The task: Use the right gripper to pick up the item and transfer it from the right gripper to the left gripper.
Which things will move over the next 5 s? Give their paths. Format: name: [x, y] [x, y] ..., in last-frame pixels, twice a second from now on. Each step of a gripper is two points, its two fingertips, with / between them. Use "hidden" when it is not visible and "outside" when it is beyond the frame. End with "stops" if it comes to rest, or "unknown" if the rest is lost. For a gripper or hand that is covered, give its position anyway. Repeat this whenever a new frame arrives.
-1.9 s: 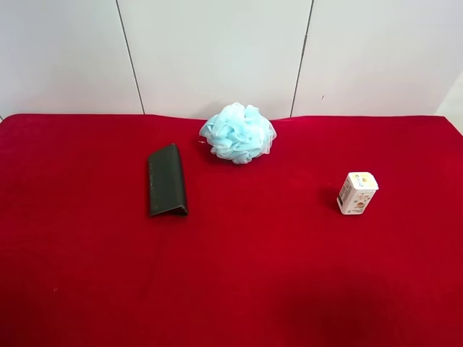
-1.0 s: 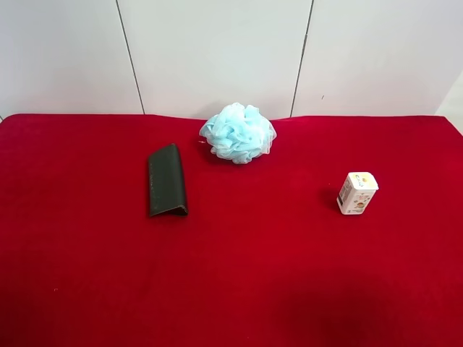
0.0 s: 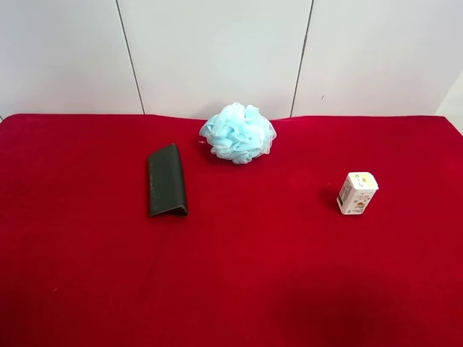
small white printed carton: [357, 193] [357, 193] [357, 193] [357, 193] [357, 193] [357, 193] [360, 194] [360, 179] [343, 155] [291, 165] [233, 175]
right gripper: outside outside [389, 147]/[462, 150] [355, 174]/[416, 174] [345, 187]/[401, 184] [343, 190]/[392, 187] [350, 189]/[383, 187] [352, 175]/[381, 172] [338, 151]/[366, 144] [288, 163]/[308, 153] [229, 173]/[249, 161]

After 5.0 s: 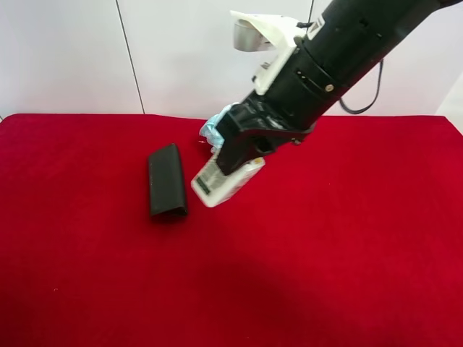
small white printed carton: [228, 176] [171, 169] [157, 166] [153, 159] [150, 152] [146, 146] stops
left gripper: outside outside [23, 155]/[38, 254] [56, 141]/[76, 233] [90, 128]/[114, 213] [123, 115]/[151, 192] [130, 134]/[149, 176] [130, 137]/[147, 175] stops
right gripper: [224, 173]/[245, 161] [166, 162]/[197, 155] [151, 157]/[185, 154] [147, 150]/[182, 149] [144, 142]/[179, 144] [140, 135]/[176, 140] [138, 130]/[177, 137] [132, 123]/[195, 150] [126, 155]/[209, 167] [187, 199]/[265, 195] [288, 246]/[341, 242]

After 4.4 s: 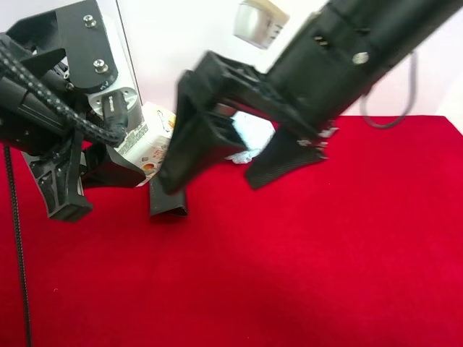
small white printed carton: [147, 147] [147, 147] [147, 147] [148, 147] [148, 147] [146, 147] [118, 186] [105, 187] [90, 190] [99, 200] [102, 203]
left gripper: [129, 138]/[145, 176] [129, 138]/[145, 177] [128, 139]/[145, 177] [128, 139]/[145, 178] [129, 138]/[145, 177] [128, 139]/[145, 178] [102, 182]/[115, 213] [97, 180]/[108, 205] [84, 184]/[95, 208] [94, 190]/[106, 211] outside
right gripper: [166, 189]/[250, 185] [268, 236]/[326, 233] [369, 283]/[402, 280] [450, 322]/[462, 319] outside outside outside outside outside outside outside

